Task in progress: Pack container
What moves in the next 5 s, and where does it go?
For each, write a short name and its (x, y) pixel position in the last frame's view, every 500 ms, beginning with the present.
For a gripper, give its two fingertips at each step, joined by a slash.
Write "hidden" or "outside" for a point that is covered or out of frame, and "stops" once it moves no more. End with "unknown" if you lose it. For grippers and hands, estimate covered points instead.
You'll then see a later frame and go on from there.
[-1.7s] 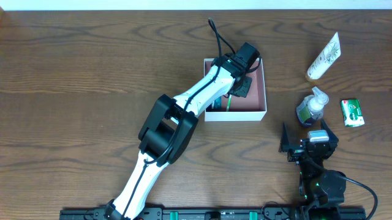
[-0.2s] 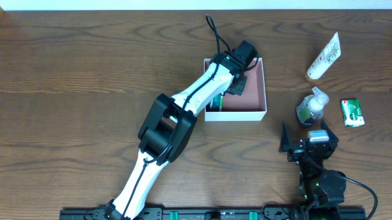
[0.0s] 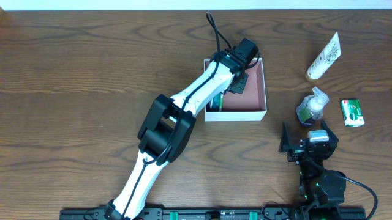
robot's left gripper: (231, 83)/(234, 84) (226, 50)/(239, 53) (121, 59)/(154, 58) (59, 71)/(94, 57) (44, 72)/(78, 55) stops
robot's right gripper: (285, 124)/(320, 121) (285, 124)/(320, 121) (285, 124)/(320, 121) (285, 124)/(320, 121) (285, 124)/(320, 121) (287, 122)/(323, 118) (329, 121)/(380, 130) (385, 101)/outside (379, 28)/outside (362, 54)/outside outside

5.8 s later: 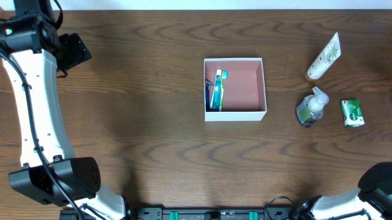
green and white soap pack: (352, 113) (352, 113) (352, 113) (352, 113) (352, 113) (352, 113) (360, 108) (334, 39) (276, 13) (252, 54) (244, 73)
robot's right gripper: outside (364, 111)/outside (347, 114)/(377, 110) (341, 117)/(369, 115) (339, 114)/(366, 113) (338, 115)/(361, 114) (353, 109)/(364, 110) (381, 17)/outside (268, 7)/(282, 7) (247, 52)/(260, 53) (239, 72)/(251, 73)

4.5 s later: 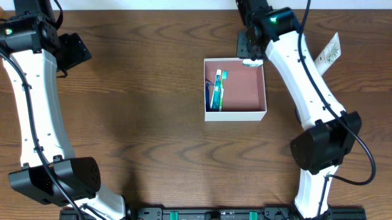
green and white soap pack: (252, 54) (244, 73) (240, 80) (237, 87) (235, 87) stops
robot's right gripper: (247, 52)/(260, 53) (239, 72)/(251, 73) (235, 86)/(246, 85) (232, 90)/(244, 89) (228, 88)/(241, 87) (227, 88)/(241, 88) (227, 89)/(244, 88) (238, 54)/(264, 53) (278, 59)/(313, 54) (312, 79)/(352, 74) (309, 123)/(344, 117)

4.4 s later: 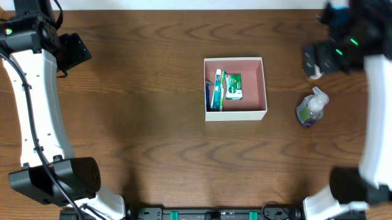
clear pump bottle: (312, 108) (312, 108) (312, 108) (312, 108) (312, 108) (312, 108) (312, 108) (311, 106) (305, 86) (291, 68) (271, 71)
robot's right gripper: (306, 67)/(345, 60) (306, 118)/(341, 112) (320, 103)/(354, 95) (312, 106)/(341, 99) (310, 104)/(335, 97) (313, 103)/(328, 98) (315, 102)/(325, 99) (314, 100)/(322, 98) (314, 81)/(322, 81) (284, 51)/(292, 49) (256, 49)/(266, 47)

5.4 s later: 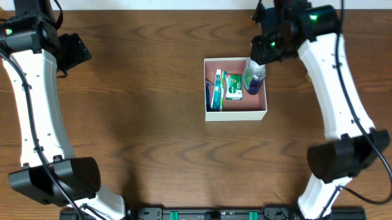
white tube with gold cap: (325, 58) (325, 58) (325, 58) (325, 58) (325, 58) (325, 58) (325, 58) (324, 56) (322, 39) (306, 39) (279, 70)
robot's right gripper: (253, 57)/(262, 54) (253, 61)/(263, 59) (252, 58)/(263, 55) (251, 54)/(262, 52) (281, 34)/(300, 32) (345, 42)/(366, 44) (327, 50)/(347, 51) (331, 54)/(331, 54) (348, 15)/(348, 15) (313, 44)/(313, 44) (290, 55)/(290, 55)

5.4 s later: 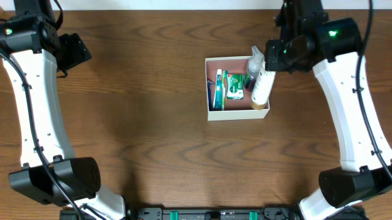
white tube with gold cap: (265, 81) (264, 84) (262, 83) (261, 85) stops
robot's right gripper: (274, 61)/(274, 61) (272, 68)/(272, 68) (270, 67)/(270, 67) (269, 70)/(270, 70) (269, 70)/(270, 70) (264, 51)/(289, 52) (373, 50)/outside (376, 80)/outside (374, 79)/outside (374, 79)/outside outside

